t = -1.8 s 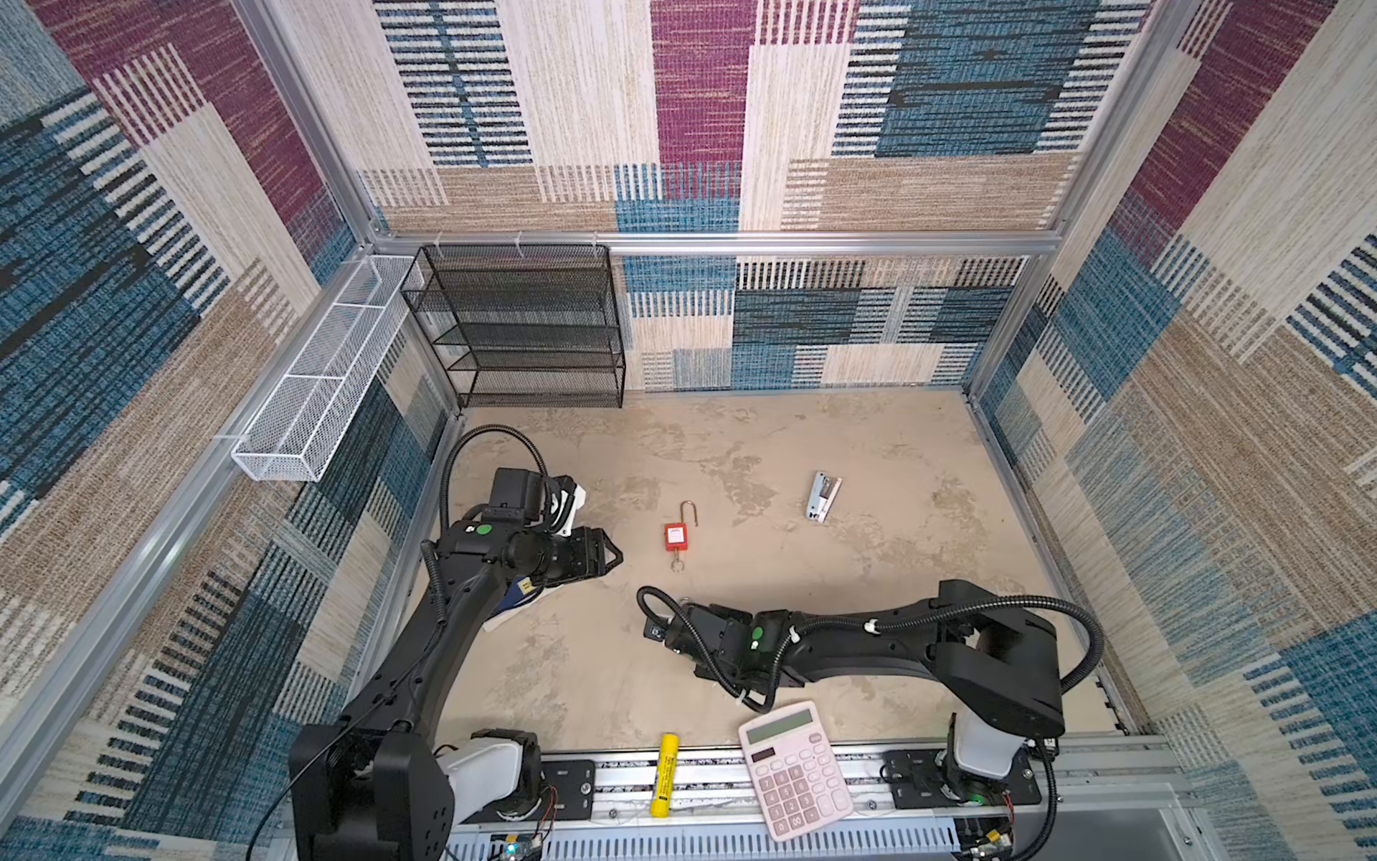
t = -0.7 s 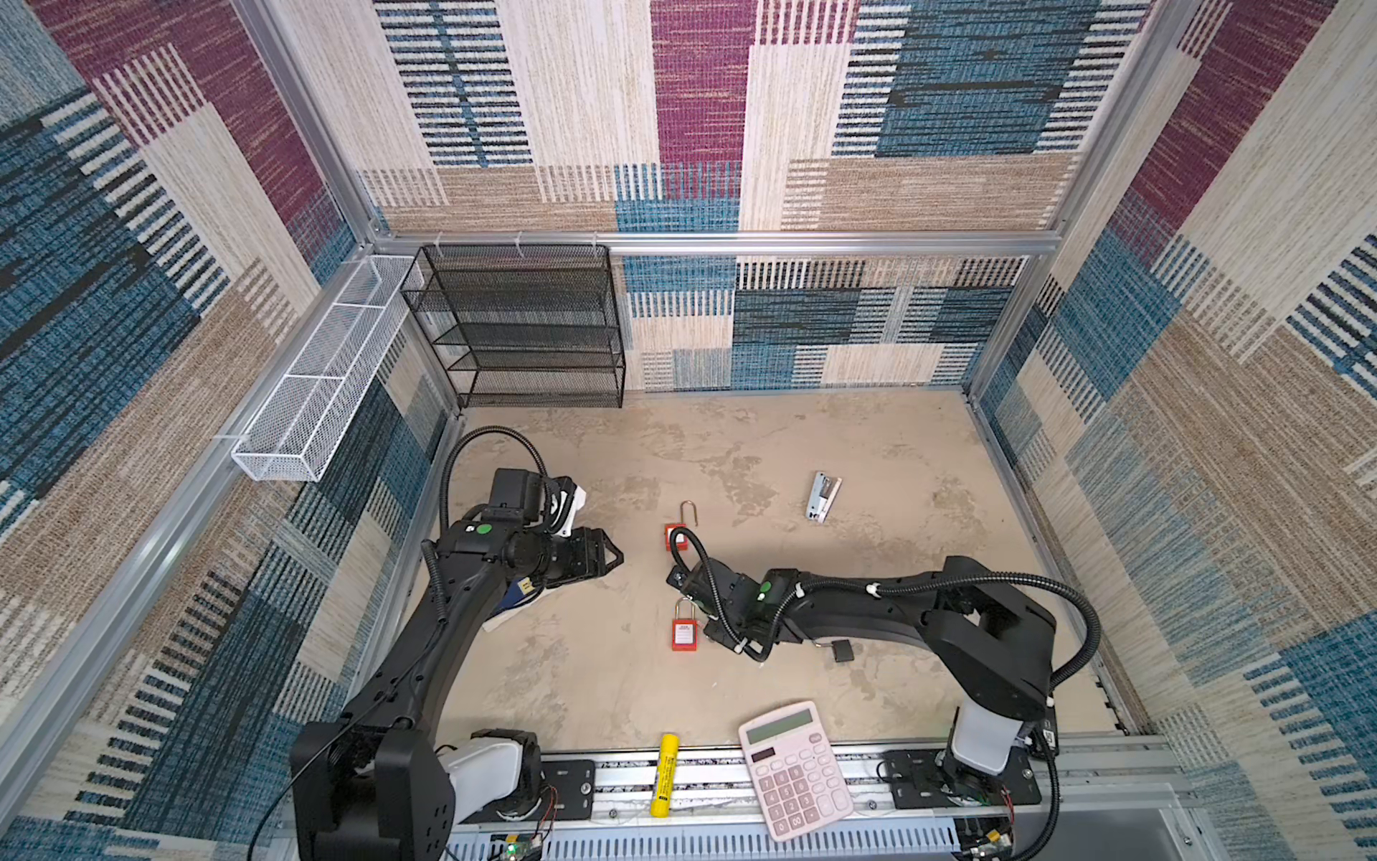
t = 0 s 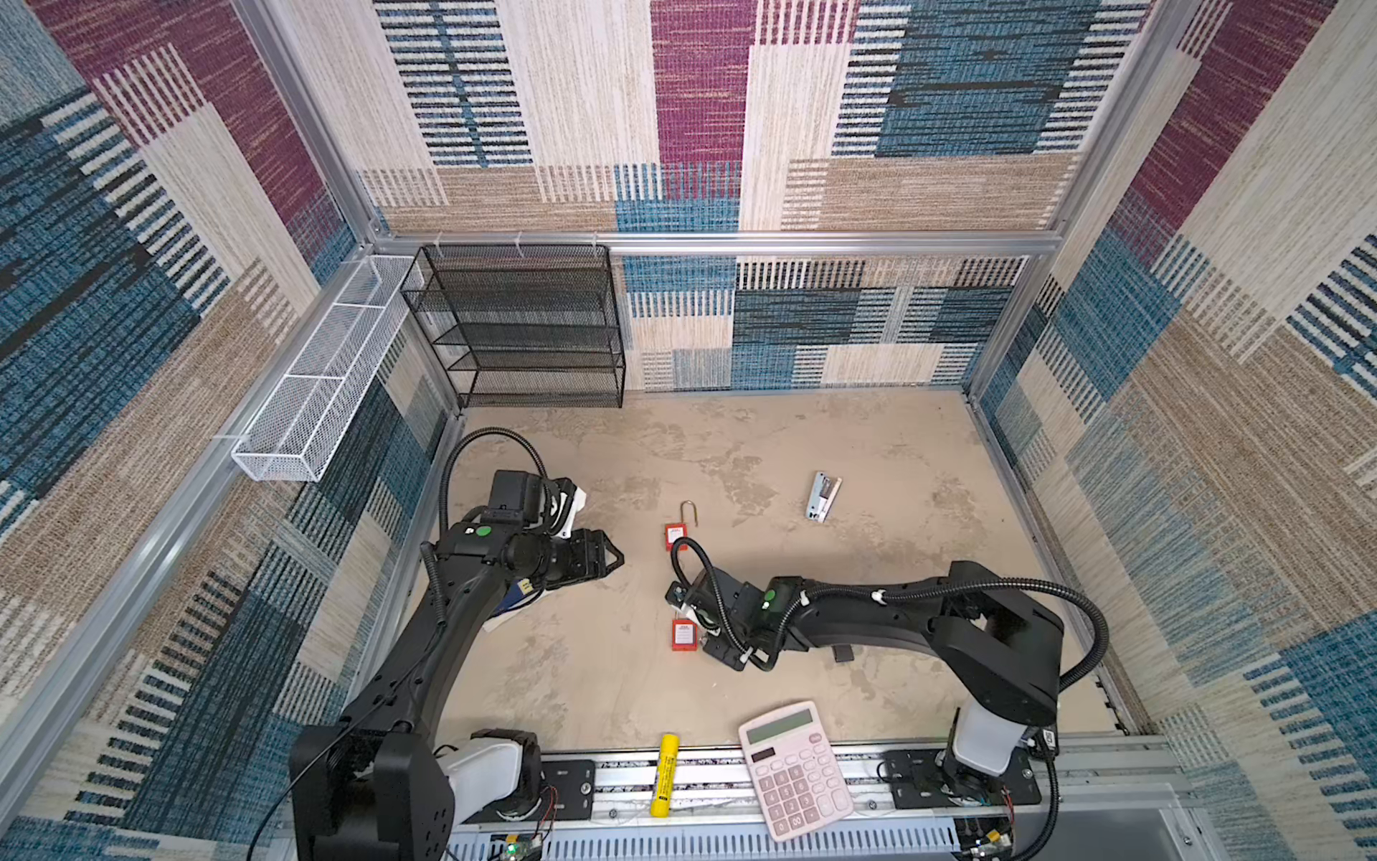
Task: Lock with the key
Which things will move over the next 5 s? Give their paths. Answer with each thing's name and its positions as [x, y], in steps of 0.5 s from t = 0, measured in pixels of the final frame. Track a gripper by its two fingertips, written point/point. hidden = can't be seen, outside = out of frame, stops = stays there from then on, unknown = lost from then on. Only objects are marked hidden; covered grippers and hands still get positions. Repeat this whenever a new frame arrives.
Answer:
red padlock: [680, 530] [680, 530] [680, 530] [680, 530] [680, 530] hidden hidden hidden [684, 462] [684, 470] [688, 480]
robot's left gripper: [591, 568]/[622, 560] [592, 569]/[623, 561] [609, 566]/[641, 561] [630, 546]/[664, 546] [614, 531]/[648, 528] [601, 535]/[635, 530] [593, 533]/[627, 528] [602, 530]/[634, 522] [632, 485]/[656, 469] [656, 486]/[675, 471] [678, 483]/[691, 472]
robot's right gripper: [717, 639]/[722, 630] [719, 636]/[724, 627] [727, 572]/[737, 563] [717, 560]/[741, 549] [677, 547]/[707, 536] [662, 543]/[695, 531] [669, 537]/[696, 524] [677, 533]/[695, 522] [681, 486]/[697, 472] stops

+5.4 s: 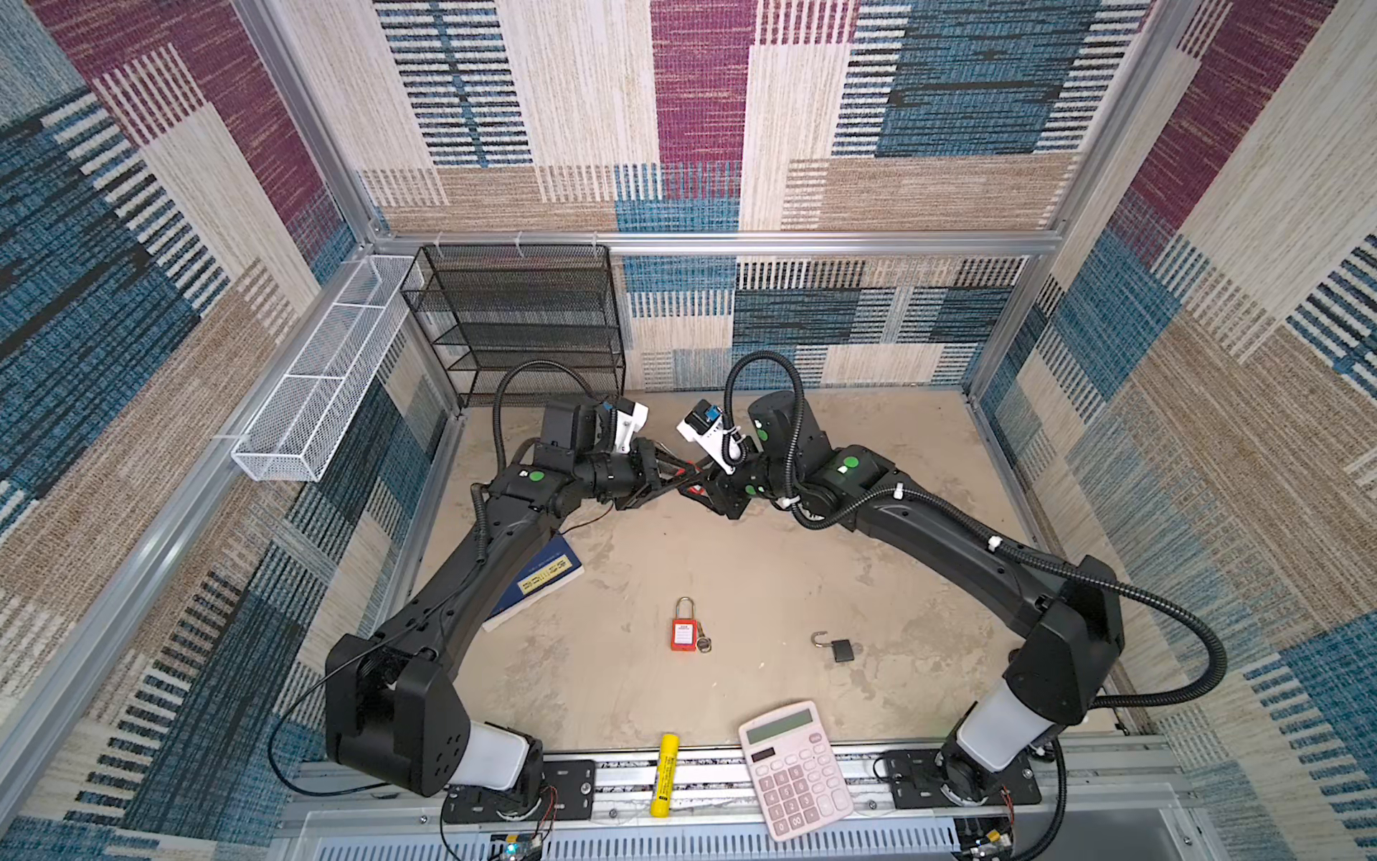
red padlock: [688, 478] [687, 467] [701, 442] [701, 414] [705, 407] [709, 406] [708, 405] [712, 401] [721, 397] stops
small silver key: hidden [714, 489] [734, 464] [742, 427] hidden hidden hidden hidden hidden hidden hidden
robot's left gripper: [689, 475]/[692, 472] [686, 472]/[691, 468] [703, 437]/[706, 436] [700, 408]/[702, 411] [709, 398]/[710, 402] [713, 404]/[713, 408] [708, 401]/[709, 405] [703, 399]/[705, 408] [681, 398]/[685, 409] [665, 390]/[669, 401] [672, 391]/[672, 392]
robot's right gripper: [679, 490]/[692, 472] [684, 489]/[708, 458] [740, 424]/[760, 403] [741, 417]/[747, 401] [739, 419]/[738, 406] [727, 419]/[724, 410] [717, 414]/[716, 410] [716, 414]/[715, 409] [738, 401]/[737, 397] stops

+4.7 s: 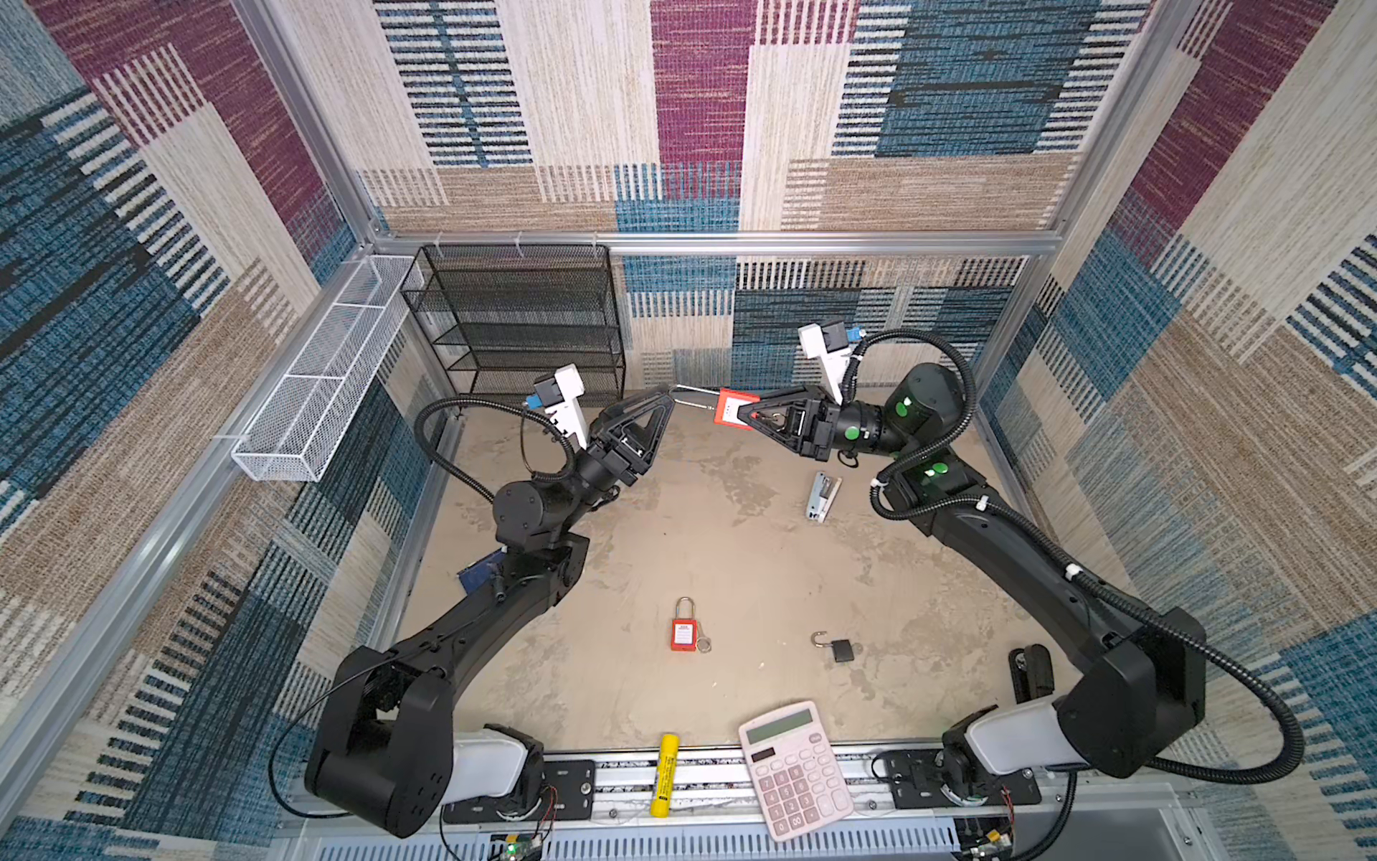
red padlock: [725, 405] [721, 405] [714, 405] [710, 405] [706, 404] [701, 403] [698, 402] stops
robot's left gripper: [666, 388]/[670, 399] [672, 391]/[672, 392] [673, 392]/[673, 392] [673, 394]/[673, 395] [671, 396]/[672, 404] [678, 395]/[680, 405] [691, 398]/[692, 407] stops
robot's right gripper: [740, 410]/[738, 406] [737, 411]/[736, 407] [730, 410]/[729, 405] [719, 411]/[718, 407] [723, 406]/[722, 401] [719, 406]/[718, 402] [707, 405]/[706, 401] [705, 404]/[704, 400] [711, 410]/[709, 398] [724, 416]/[720, 405] [725, 413]/[722, 405]

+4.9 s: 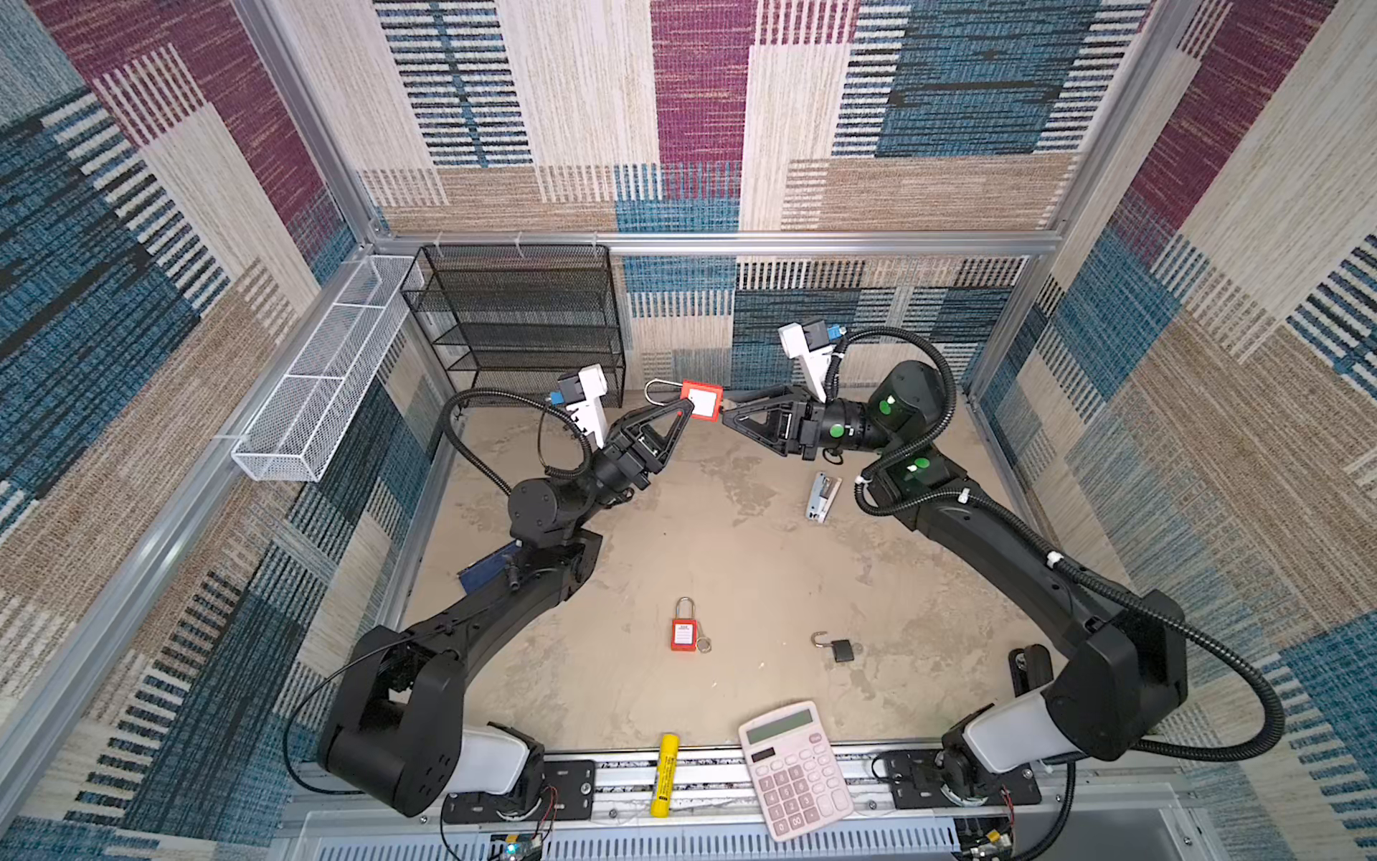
red padlock: [691, 398] [693, 400] [691, 398] [689, 402] [690, 408] [689, 414] [688, 418] [665, 404] [676, 426] [709, 522] [723, 605]
small silver key: [729, 405] [734, 409] [731, 407] [730, 410] [729, 419] [729, 423] [729, 427] [733, 418] [764, 412] [794, 417] [804, 412]
robot's left gripper: [690, 399]/[690, 402] [690, 402]/[690, 405] [689, 400]/[690, 403] [687, 402]/[688, 405] [685, 409]/[686, 412] [683, 412]/[684, 414] [683, 417]/[684, 420] [653, 398]/[655, 401] [668, 410]/[671, 412] [712, 537]/[716, 538] [724, 617]/[729, 619]
robot's right gripper: [725, 416]/[721, 406] [725, 410]/[722, 404] [721, 405]/[721, 404] [722, 407]/[722, 406] [726, 413]/[725, 412] [729, 416]/[729, 415] [734, 422]/[734, 421] [743, 411]/[743, 410] [778, 400]/[779, 399] [809, 414]/[811, 413] [815, 414]/[816, 413]

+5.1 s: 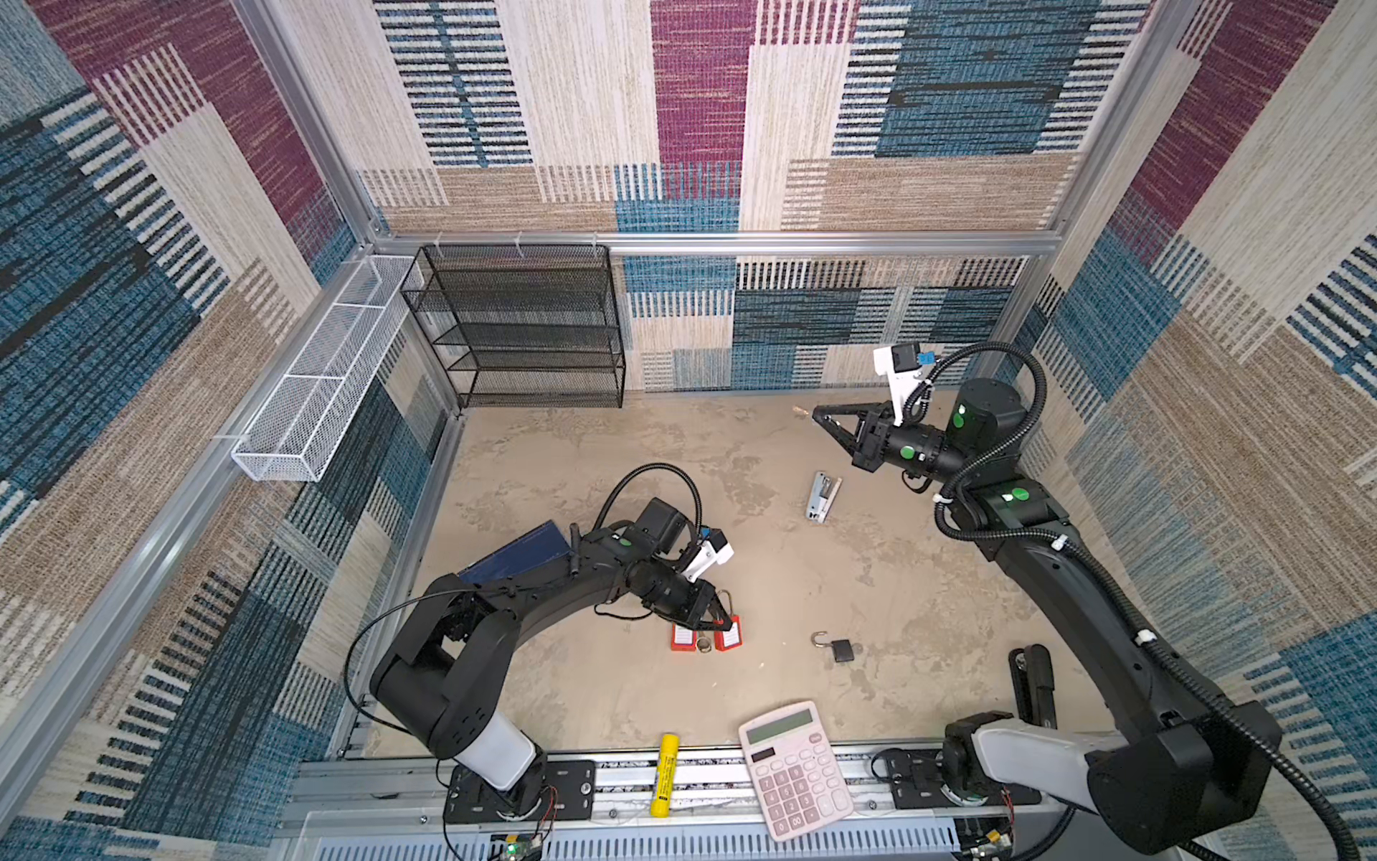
small silver key: [807, 411] [807, 411] [807, 411] [807, 411] [809, 414] [817, 423] [833, 424] stops
robot's left gripper: [723, 625]/[729, 626] [730, 625]/[736, 628] [730, 626]/[737, 628] [732, 627]/[739, 629] [727, 624]/[740, 628] [720, 608]/[735, 614] [733, 591]/[755, 609] [739, 596]/[763, 619] [731, 592]/[755, 616] [728, 586]/[752, 610] [726, 577]/[751, 602]
robot's right gripper: [815, 412]/[817, 412] [816, 410]/[818, 409] [816, 410]/[818, 409] [816, 411]/[818, 410] [816, 412]/[818, 412] [817, 414]/[819, 413] [843, 422]/[845, 422] stops

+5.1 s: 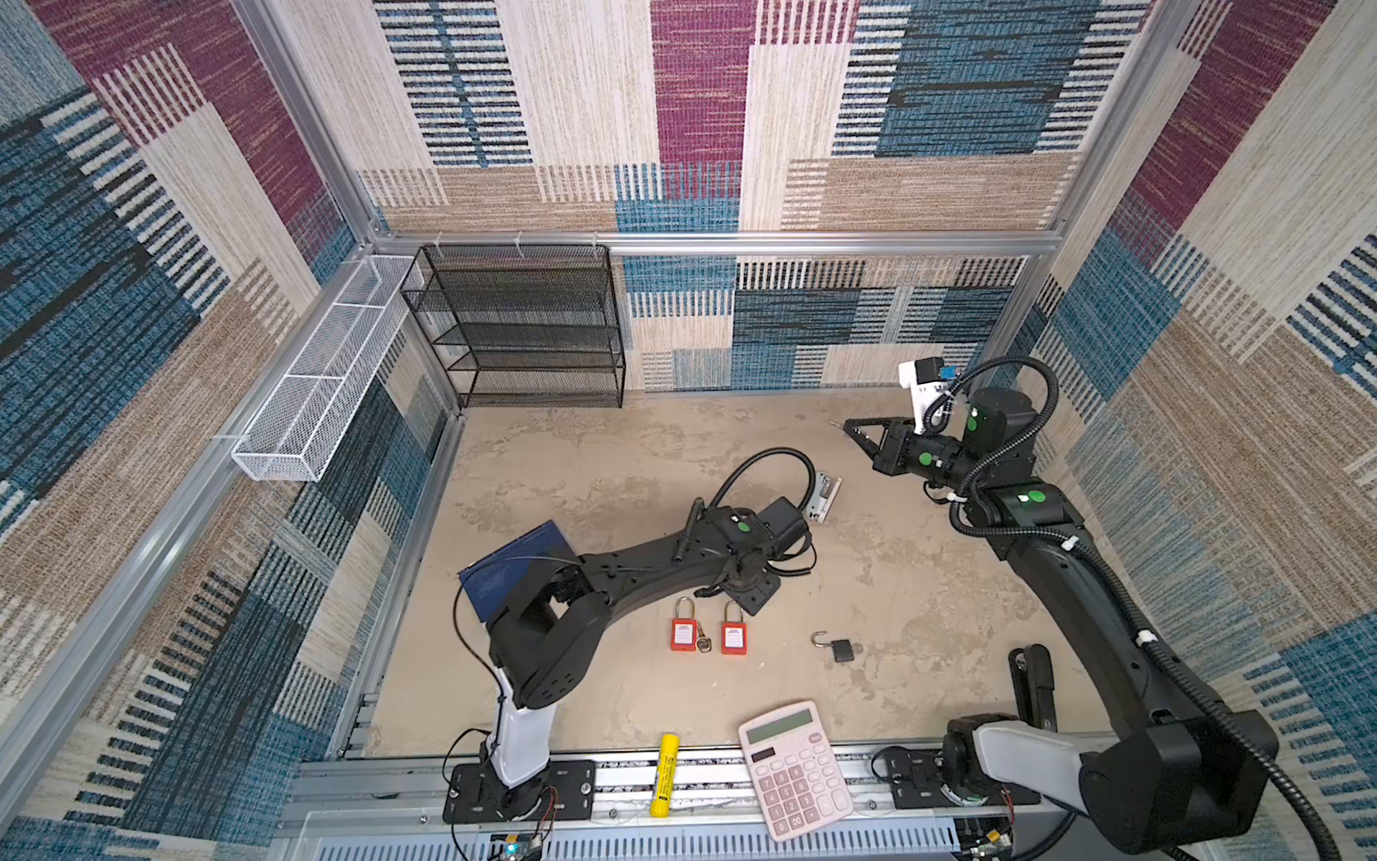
small silver key: [843, 424] [839, 476] [798, 525] hidden hidden hidden hidden hidden hidden hidden hidden
robot's left gripper: [729, 572]/[755, 596] [682, 534]/[714, 545] [625, 535]/[658, 537] [587, 542]/[619, 538] stops
robot's right gripper: [846, 425]/[848, 425] [842, 476]/[844, 476] [791, 538]/[793, 537] [771, 588]/[773, 586] [770, 609]/[771, 606] [764, 618]/[765, 615] [759, 616]/[761, 613] [757, 625]/[760, 618] [756, 632]/[760, 620] [755, 630]/[760, 615] [774, 618]/[779, 610]

